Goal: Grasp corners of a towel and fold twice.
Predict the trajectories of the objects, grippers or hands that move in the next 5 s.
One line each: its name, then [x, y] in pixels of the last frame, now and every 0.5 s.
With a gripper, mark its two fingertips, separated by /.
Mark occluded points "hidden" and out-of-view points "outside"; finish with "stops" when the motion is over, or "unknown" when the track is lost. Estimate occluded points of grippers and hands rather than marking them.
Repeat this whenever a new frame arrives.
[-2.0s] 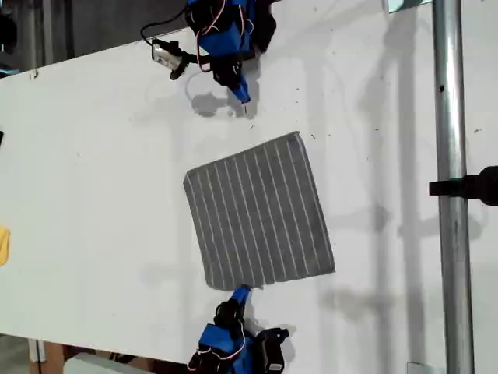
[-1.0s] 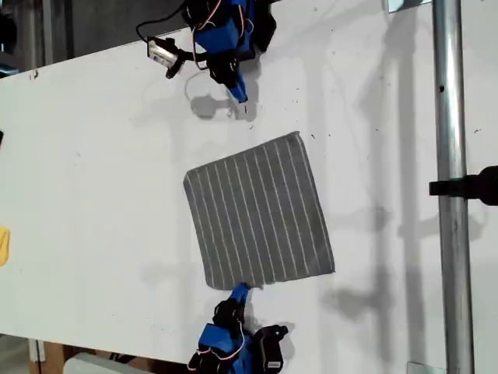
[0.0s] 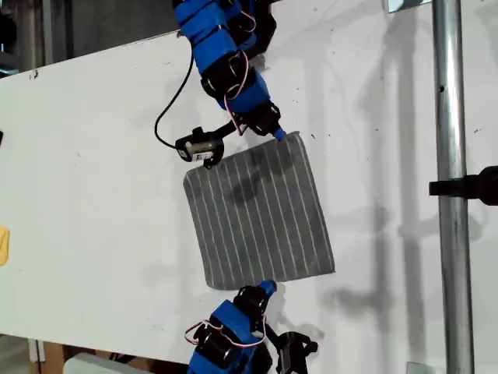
gray striped towel: [259, 215] [259, 215] [259, 215] [260, 214] [260, 214] [260, 214] [260, 214] [258, 215] [270, 206] [253, 215] [228, 215]
robot's left gripper: [273, 283]/[273, 283] [275, 285]/[275, 285] [277, 284]/[277, 284] [277, 284]/[277, 284] [287, 266]/[288, 264] [304, 268]/[323, 255] [314, 264]/[331, 252] [319, 260]/[319, 260] [318, 258]/[318, 258] [279, 263]/[279, 262] [219, 263]/[219, 263]
robot's right gripper: [277, 137]/[276, 136] [284, 131]/[262, 119] [279, 141]/[262, 131] [281, 149]/[280, 149] [281, 149]/[280, 149] [281, 149]/[280, 149] [281, 149]/[280, 149] [282, 150]/[282, 150] [304, 146]/[304, 146] [258, 162]/[258, 162] [197, 170]/[196, 170]

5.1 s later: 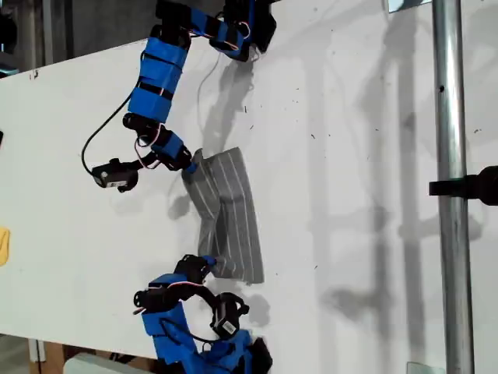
gray striped towel: [225, 215] [224, 212] [228, 211] [229, 211] [229, 212] [229, 212] [229, 213] [229, 213] [229, 211] [234, 187] [245, 144]
robot's left gripper: [213, 264]/[213, 264] [223, 272]/[223, 271] [235, 269]/[235, 268] [243, 275]/[247, 261] [233, 296]/[236, 280] [248, 289]/[248, 287] [263, 289]/[263, 289] stops
robot's right gripper: [191, 169]/[191, 169] [209, 159]/[209, 159] [225, 159]/[225, 159] [226, 156]/[222, 150] [216, 141]/[207, 124] [226, 100]/[227, 79] [230, 116]/[233, 93] [222, 137]/[226, 113] [222, 160]/[223, 147] [230, 133]/[230, 132] [227, 82]/[227, 82]

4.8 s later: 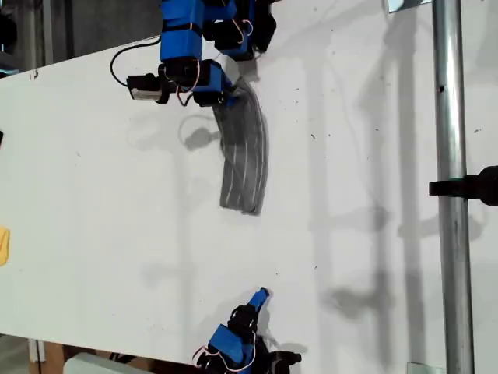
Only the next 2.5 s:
gray striped towel: [243, 149] [249, 140] [247, 164] [245, 168] [243, 172] [242, 175]
robot's left gripper: [265, 292]/[265, 292] [264, 291]/[264, 291] [264, 291]/[264, 291] [264, 290]/[264, 290] [259, 291]/[259, 290] [254, 289]/[254, 288]
robot's right gripper: [230, 95]/[230, 95] [228, 111]/[228, 110] [228, 166]/[228, 164] [199, 179]/[201, 166] [217, 111]/[217, 111] [224, 100]/[227, 95]

